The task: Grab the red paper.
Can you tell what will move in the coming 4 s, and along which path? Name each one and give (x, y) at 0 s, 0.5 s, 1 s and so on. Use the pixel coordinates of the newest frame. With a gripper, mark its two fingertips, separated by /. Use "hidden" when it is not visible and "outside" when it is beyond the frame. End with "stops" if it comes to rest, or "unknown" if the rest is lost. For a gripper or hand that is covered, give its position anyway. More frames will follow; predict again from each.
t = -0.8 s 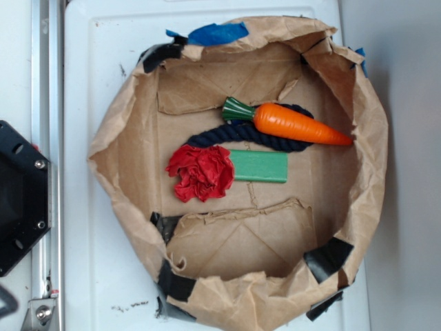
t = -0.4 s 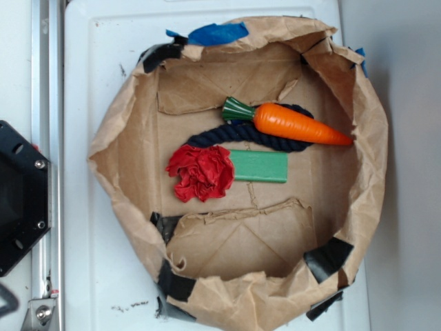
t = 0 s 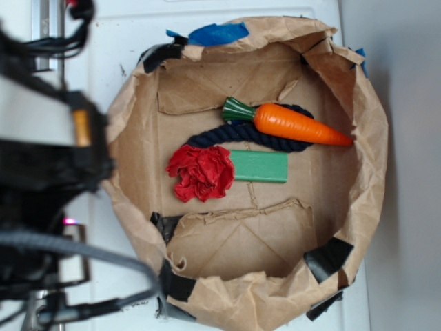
crumpled red paper: (201, 172) (201, 172) (201, 172) (201, 172) (201, 172) (197, 173) (192, 175) (201, 167) (220, 128)
robot's right gripper: (65, 149)/(69, 261) (156, 149)/(163, 249) (202, 134)/(202, 211) (214, 154)/(214, 220) (208, 171)/(207, 234) (205, 182)/(205, 222) (200, 187)/(200, 216) (197, 188)/(197, 213) (225, 131)/(228, 163)

